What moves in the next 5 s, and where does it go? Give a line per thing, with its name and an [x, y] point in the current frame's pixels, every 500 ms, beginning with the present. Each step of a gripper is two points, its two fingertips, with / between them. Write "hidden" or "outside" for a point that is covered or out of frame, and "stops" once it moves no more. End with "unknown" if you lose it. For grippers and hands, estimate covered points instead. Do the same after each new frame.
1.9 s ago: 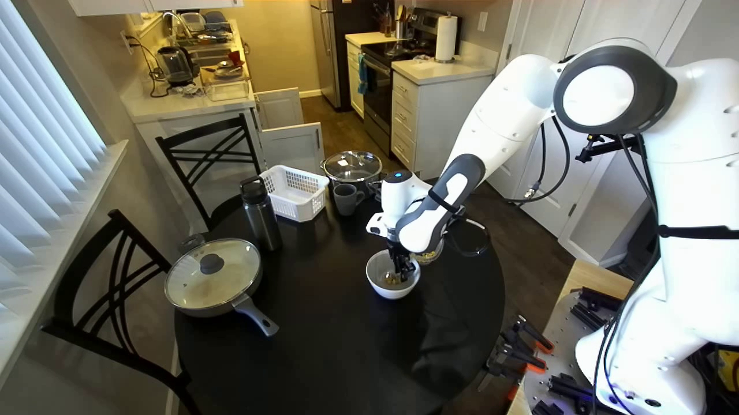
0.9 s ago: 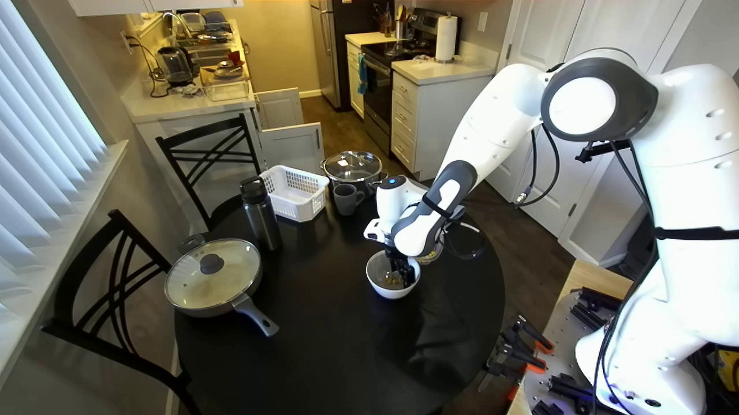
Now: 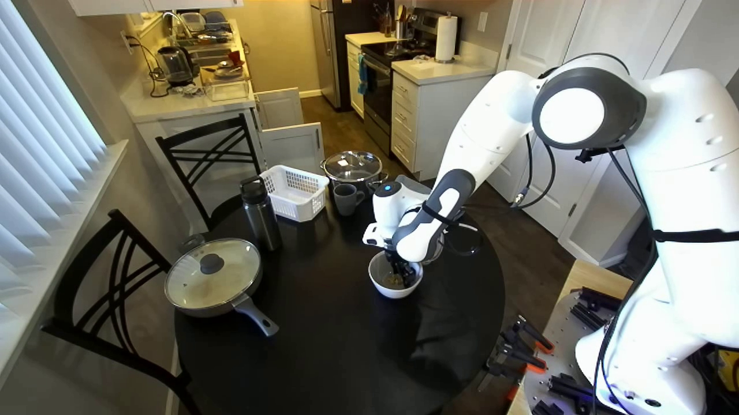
white bowl: [396, 274] [398, 275] [400, 275] [403, 274] [406, 272] [413, 272] [418, 273] [418, 273] [415, 272] stops
yellow cereal pieces: [395, 280] [396, 280] [398, 280] [402, 278] [405, 277] [412, 278] [416, 279] [416, 279] [413, 278] stops
gripper: [398, 273]/[407, 285] [402, 275]/[404, 278] [403, 276]/[403, 276] [407, 276]/[407, 277] [416, 276]/[417, 276] [422, 272]/[427, 277] [421, 269]/[435, 281] [413, 268]/[431, 285] [406, 270]/[424, 288] [401, 271]/[421, 289] [404, 269]/[426, 284]

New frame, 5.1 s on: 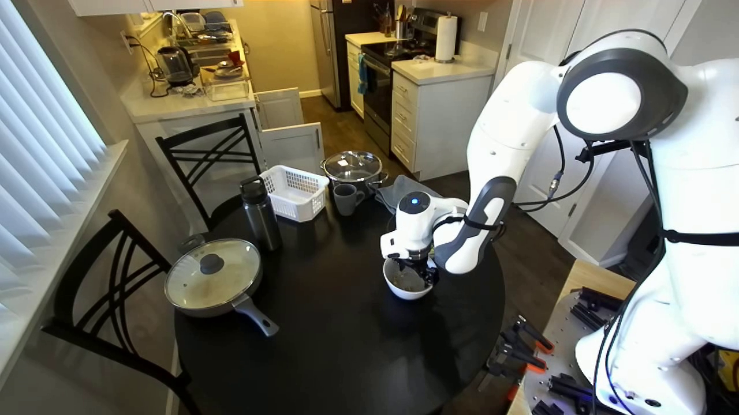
yellow cereal pieces: [408, 281] [409, 280] [410, 279] [409, 280] [405, 279] [401, 277] [394, 269] [390, 247] [400, 225] [410, 228] [412, 237]
gripper: [404, 269]/[426, 285] [400, 270]/[423, 286] [399, 268]/[420, 285] [398, 271]/[419, 287] [399, 279]/[412, 290] [402, 281]/[406, 285] [394, 268]/[397, 271] [394, 246]/[396, 250] [407, 221]/[409, 225] [418, 221]/[420, 225] [415, 217]/[419, 228]

